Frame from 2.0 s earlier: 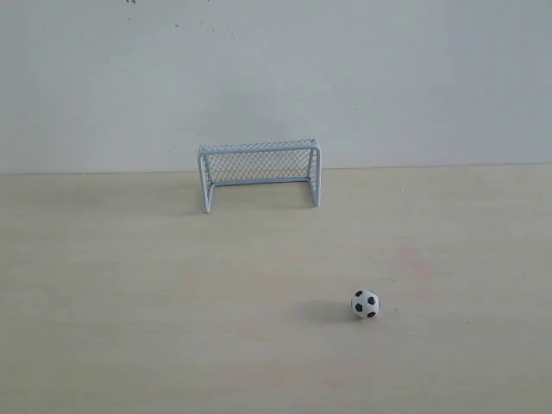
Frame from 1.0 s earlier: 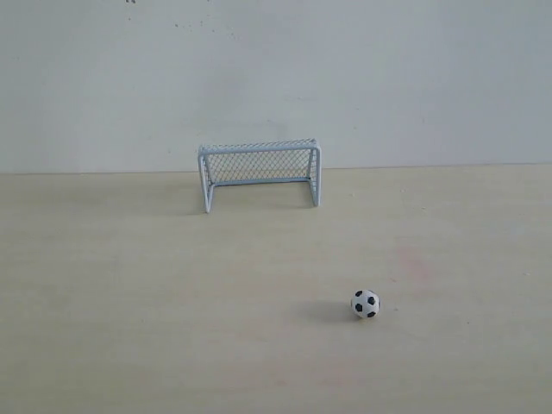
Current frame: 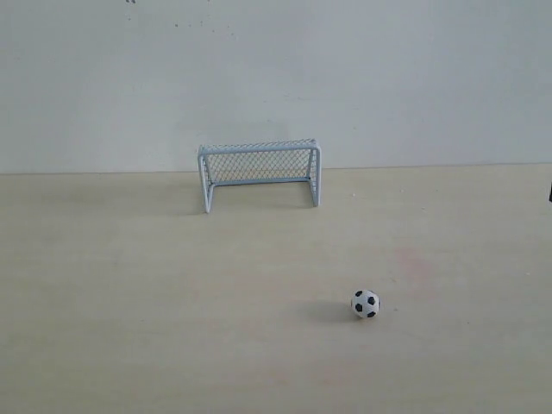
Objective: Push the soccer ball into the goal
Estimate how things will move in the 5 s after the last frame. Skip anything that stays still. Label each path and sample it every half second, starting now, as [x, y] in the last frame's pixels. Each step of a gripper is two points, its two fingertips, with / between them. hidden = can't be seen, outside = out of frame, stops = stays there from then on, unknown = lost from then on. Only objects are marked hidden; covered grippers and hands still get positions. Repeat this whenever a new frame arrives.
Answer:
black and white soccer ball: [365, 304] [365, 304] [365, 304] [365, 304] [365, 304] hidden hidden [268, 193] [250, 189] [232, 185] [221, 186]
robot's right gripper: outside [530, 157]/[530, 156] [481, 245]/[481, 245] [406, 314]/[406, 314] [391, 316]/[391, 316] [393, 337]/[393, 337] [371, 306]/[371, 306] [325, 85]/[325, 85] [334, 146]/[334, 146] [397, 197]/[397, 197] [474, 238]/[474, 238]

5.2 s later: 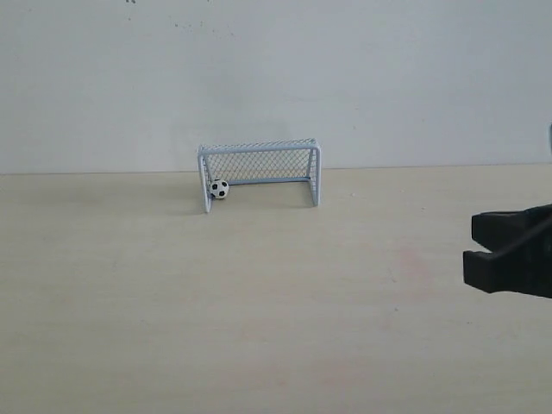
robot's right gripper: [477, 224]/[477, 224] [488, 196]/[488, 196] [500, 181]/[500, 181] outside outside outside outside outside outside outside outside

